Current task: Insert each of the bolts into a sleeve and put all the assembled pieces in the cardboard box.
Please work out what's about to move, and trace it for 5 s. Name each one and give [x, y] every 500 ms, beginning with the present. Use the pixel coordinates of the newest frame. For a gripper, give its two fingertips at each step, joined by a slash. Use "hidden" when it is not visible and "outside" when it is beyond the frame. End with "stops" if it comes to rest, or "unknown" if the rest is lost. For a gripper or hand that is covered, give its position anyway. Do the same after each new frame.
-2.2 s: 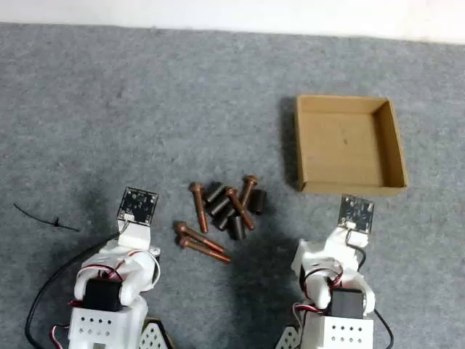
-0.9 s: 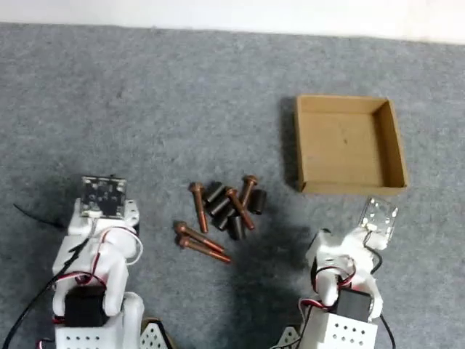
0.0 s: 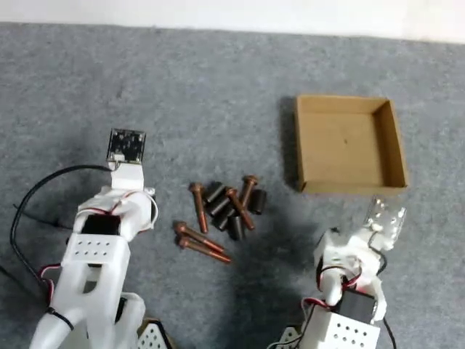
black sleeve: [257, 201] [257, 201] [257, 201] hidden hidden hidden hidden hidden [270, 190] stops
left gripper: [132, 198]/[138, 198] [126, 198]/[132, 198] [126, 198]/[132, 198] [126, 198]/[132, 198] [126, 198]/[132, 198] [126, 198]/[132, 198] [126, 198]/[132, 198] [129, 197]/[136, 198] [138, 195]/[145, 195] [157, 194]/[170, 194] [183, 195]/[203, 195]
right gripper: [331, 230]/[338, 231] [293, 208]/[321, 208] [268, 198]/[296, 196] [249, 199]/[273, 197] [249, 200]/[271, 202] [250, 200]/[270, 202] [250, 201]/[269, 202] [256, 197]/[274, 198] [261, 190]/[279, 190] [261, 187]/[279, 187] [261, 187]/[279, 186]

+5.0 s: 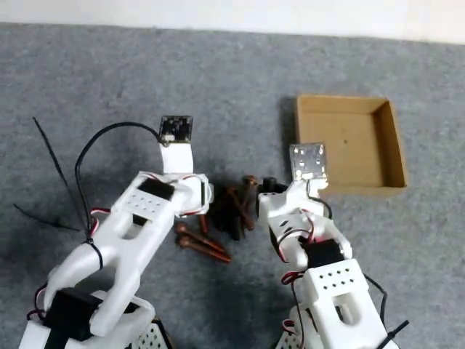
copper bolt: [199, 207] [193, 199] [192, 203] [191, 204] [189, 203] [186, 202] hidden hidden [148, 162] [179, 167] [210, 180]
black sleeve: [270, 188] [270, 188] [270, 188] [270, 188] [270, 188] [270, 188] [269, 187] [268, 185] [262, 185] [252, 191] [245, 201]
copper bolt: [198, 237] [198, 237] [198, 237] [198, 237] [194, 235] [190, 233] [185, 233] [179, 233] [179, 233] [179, 233] hidden
left gripper: [183, 195]/[203, 195] [189, 189]/[209, 190] [182, 189]/[201, 190] [179, 195]/[197, 196] [181, 192]/[196, 194] [183, 189]/[195, 192] [171, 184]/[182, 187] [152, 171]/[164, 173] [138, 149]/[152, 148] [164, 153]/[180, 150] [195, 166]/[211, 163]
right gripper: [261, 187]/[279, 186] [261, 187]/[279, 186] [261, 187]/[279, 186] [261, 187]/[279, 186] [261, 187]/[279, 186] [261, 187]/[279, 186] [260, 186]/[278, 185] [259, 183]/[278, 183] [254, 184]/[272, 182] [245, 191]/[262, 186] [237, 202]/[253, 194]

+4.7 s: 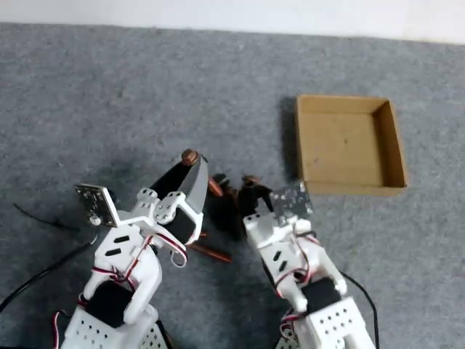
copper bolt: [203, 172] [216, 184] [217, 180] [217, 179] [220, 185] [220, 187] [223, 192] [234, 202] [240, 205] [247, 206] [269, 197]
black sleeve: [248, 195] [243, 206] [240, 210] [240, 210] [238, 209] [235, 206] [233, 203] [234, 203] [240, 205] [247, 205] [268, 194]
left gripper: [186, 159]/[202, 156] [202, 171]/[217, 169] [201, 167]/[217, 164] [201, 166]/[217, 163] [205, 172]/[220, 169] [205, 174]/[221, 171] [208, 178]/[223, 176] [214, 188]/[232, 186] [208, 181]/[234, 180] [192, 170]/[214, 170] [161, 155]/[168, 155]
right gripper: [240, 194]/[257, 188] [235, 208]/[250, 198] [232, 213]/[247, 202] [232, 213]/[246, 203] [230, 213]/[245, 203] [227, 212]/[242, 202] [225, 211]/[240, 202] [226, 210]/[242, 202] [232, 208]/[248, 199] [238, 205]/[255, 196] [259, 192]/[277, 186]

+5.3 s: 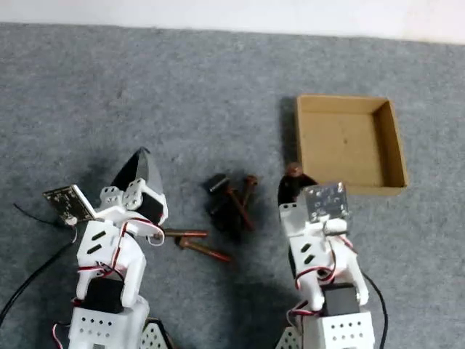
copper bolt: [295, 185] [323, 146] hidden hidden [343, 168] stops
black sleeve: [294, 182] [323, 143] hidden hidden [345, 166] stops
right gripper: [285, 179]/[303, 176] [317, 144]/[336, 147] [334, 155]/[352, 162] [313, 155]/[338, 162] [250, 200]/[272, 196] [227, 227]/[248, 219] [226, 233]/[247, 225] stops

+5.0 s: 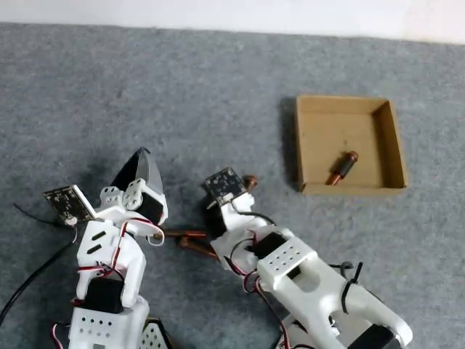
black sleeve: hidden hidden [242, 204] [257, 181] [263, 179] [268, 178] [283, 175] [294, 174] stops
left gripper: [141, 148]/[147, 150] [141, 148]/[147, 150] [141, 148]/[147, 150] [142, 149]/[148, 150] [148, 152]/[154, 153] [160, 167]/[166, 168] [188, 182]/[194, 182] [195, 193]/[201, 191] [169, 196]/[175, 194] [152, 212]/[158, 212] [140, 232]/[146, 233]
right gripper: [228, 233]/[245, 226] [230, 226]/[247, 219] [234, 208]/[251, 202] [249, 186]/[266, 182] [255, 185]/[272, 180] [260, 184]/[277, 179] [274, 180]/[292, 177] [285, 178]/[303, 176] stops

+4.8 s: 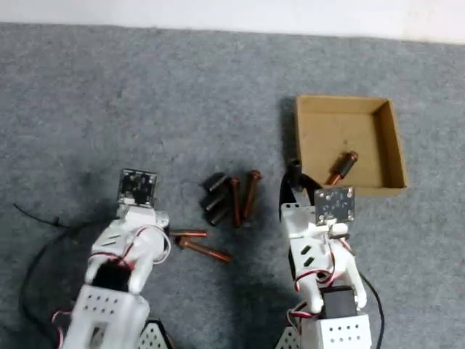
left gripper: [142, 222]/[147, 222] [137, 248]/[143, 249] stops

